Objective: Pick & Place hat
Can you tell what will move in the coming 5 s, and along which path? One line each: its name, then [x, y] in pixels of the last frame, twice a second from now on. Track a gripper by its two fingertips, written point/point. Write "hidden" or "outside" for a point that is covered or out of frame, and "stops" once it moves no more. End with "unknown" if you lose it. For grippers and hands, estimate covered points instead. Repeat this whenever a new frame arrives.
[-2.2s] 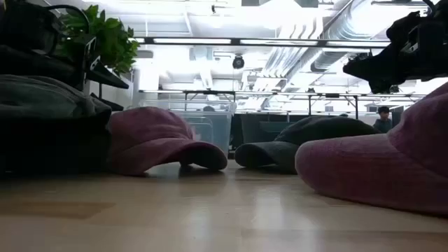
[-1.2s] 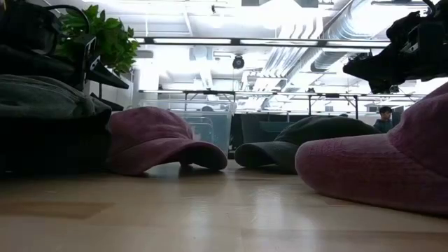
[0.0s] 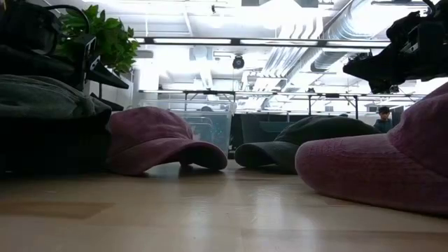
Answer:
pink baseball cap: [161, 141] [161, 141] [161, 141] [161, 141] [161, 141] [161, 142] [161, 142] [163, 142] [165, 141] [166, 139] [167, 135]
robot's left gripper: [124, 108]/[129, 90] [124, 108]/[129, 90] [124, 108]/[129, 90] [126, 101]/[130, 81] [120, 111]/[126, 89] [118, 110]/[128, 86] [116, 125]/[132, 106] [124, 132]/[140, 111] [123, 126]/[138, 102] [133, 111]/[145, 85] [136, 100]/[146, 75]

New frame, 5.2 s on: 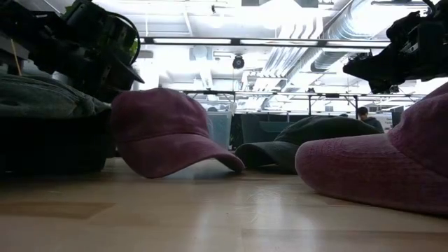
pink baseball cap: [168, 133] [169, 127] [167, 109] [160, 83] [180, 57] [190, 55] [201, 52] [196, 56] [202, 66] [200, 73] [199, 85]
robot's left gripper: [139, 94]/[144, 81] [144, 80]/[144, 80] [158, 53]/[158, 53] [171, 22]/[171, 22] outside outside outside [202, 12]/[202, 12] [204, 24]/[204, 24] [202, 33]/[202, 33] [204, 47]/[204, 47]

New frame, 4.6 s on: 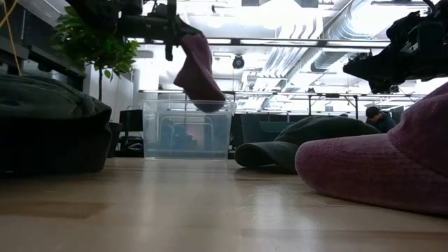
pink baseball cap: [199, 74] [200, 88] [200, 101] [200, 111] [199, 115] [198, 118] [200, 116] [201, 116] [201, 118] stops
robot's left gripper: [201, 33]/[201, 33] [205, 52]/[205, 52] [206, 66]/[206, 66] [205, 70]/[205, 69] [204, 73]/[207, 66] [204, 72]/[207, 65] [207, 72]/[213, 57] [210, 65]/[219, 50] [214, 55]/[222, 39] [224, 49]/[224, 49] [218, 77]/[218, 77]

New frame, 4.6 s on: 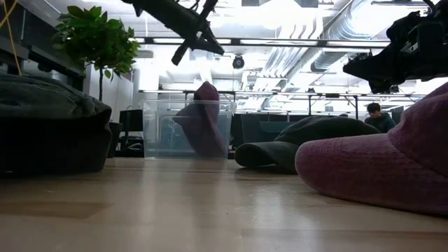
pink baseball cap: [201, 121] [200, 121] [199, 122] [195, 121] [189, 125] stops
robot's left gripper: [223, 52]/[223, 52] [217, 81]/[217, 81] [198, 98]/[198, 98] [186, 100]/[186, 100] [197, 62]/[197, 62] [187, 94]/[187, 94] [192, 83]/[192, 83] [222, 31]/[222, 31] outside outside outside

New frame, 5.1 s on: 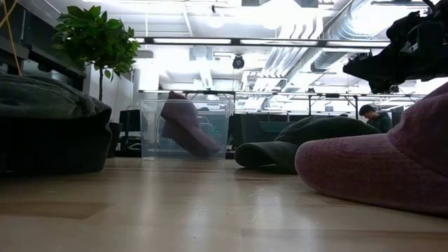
robot's right gripper: [345, 67]/[345, 67] [344, 67]/[344, 67] [354, 55]/[354, 55] [393, 38]/[393, 38] [426, 54]/[426, 54] [422, 21]/[422, 21] outside outside outside outside outside

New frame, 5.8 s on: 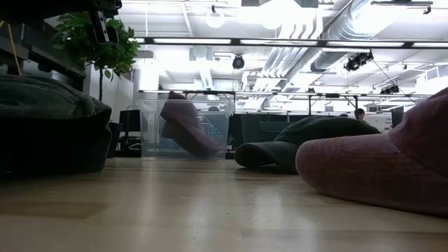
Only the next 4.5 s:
pink baseball cap: [388, 160] [384, 157] [387, 155] [402, 132] [403, 107] [395, 79] [359, 45] [290, 41] [252, 34] [237, 34]

